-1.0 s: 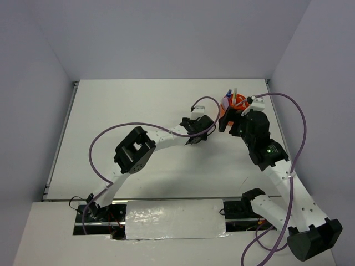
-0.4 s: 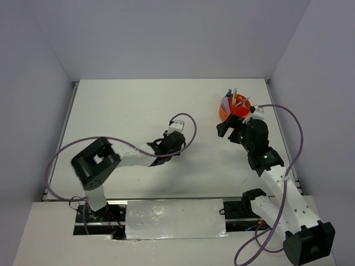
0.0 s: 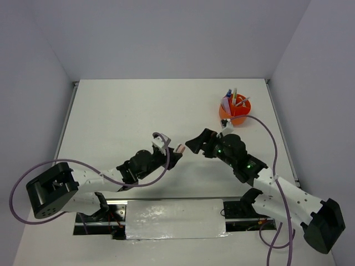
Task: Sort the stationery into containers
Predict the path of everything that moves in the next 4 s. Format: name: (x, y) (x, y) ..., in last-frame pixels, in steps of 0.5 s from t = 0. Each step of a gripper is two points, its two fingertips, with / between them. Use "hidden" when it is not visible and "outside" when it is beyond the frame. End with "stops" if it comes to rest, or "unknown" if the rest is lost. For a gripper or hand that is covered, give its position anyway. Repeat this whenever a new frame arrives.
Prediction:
small pink eraser: (179, 149) (179, 151) (207, 135) hidden hidden hidden hidden (242, 114) (242, 114)
robot's left gripper: (177, 150)/(182, 154) (180, 151)/(184, 156) (169, 138)/(185, 145) (128, 150)/(148, 149) (118, 153)/(138, 155) (120, 153)/(139, 156) (119, 153)/(138, 155) (106, 145)/(126, 141) (91, 146)/(112, 141)
robot's right gripper: (187, 142)/(199, 145) (179, 146)/(182, 147) (196, 132)/(200, 134) (250, 104)/(253, 109) (251, 104)/(254, 108) (248, 103)/(252, 108) (244, 98)/(255, 112) (237, 104)/(256, 110) (246, 145)/(266, 143)

